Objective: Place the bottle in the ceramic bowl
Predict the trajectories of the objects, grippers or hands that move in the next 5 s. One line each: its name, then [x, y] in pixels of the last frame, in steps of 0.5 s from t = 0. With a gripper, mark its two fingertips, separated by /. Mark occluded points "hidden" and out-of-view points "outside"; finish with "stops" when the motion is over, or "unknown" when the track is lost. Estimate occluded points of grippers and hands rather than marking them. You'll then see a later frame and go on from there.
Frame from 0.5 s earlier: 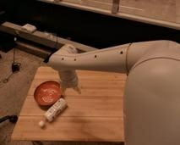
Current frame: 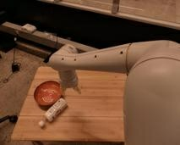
white-labelled plastic bottle: [54, 112] [54, 112] [54, 112] [54, 112] [54, 112] [54, 112] [54, 112] [54, 112] [54, 112] [55, 112] [60, 112]
robot's right gripper: [63, 97]/[81, 95] [63, 97]/[81, 95] [63, 97]/[81, 95] [63, 97]/[81, 95] [62, 104]/[80, 102] [57, 113]/[74, 109] [48, 116]/[65, 111] [45, 117]/[62, 113] [43, 114]/[60, 112] [44, 115]/[60, 113] [52, 115]/[68, 114]

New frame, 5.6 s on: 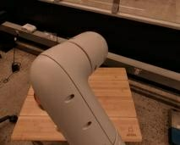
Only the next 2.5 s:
white-labelled plastic bottle: [65, 113] [61, 107] [58, 101] hidden hidden hidden
robot's right gripper: [59, 114]/[71, 114] [66, 109]/[68, 109] [59, 102]/[60, 102] [46, 95]/[47, 95] [46, 87]/[49, 86] [41, 91]/[56, 86]

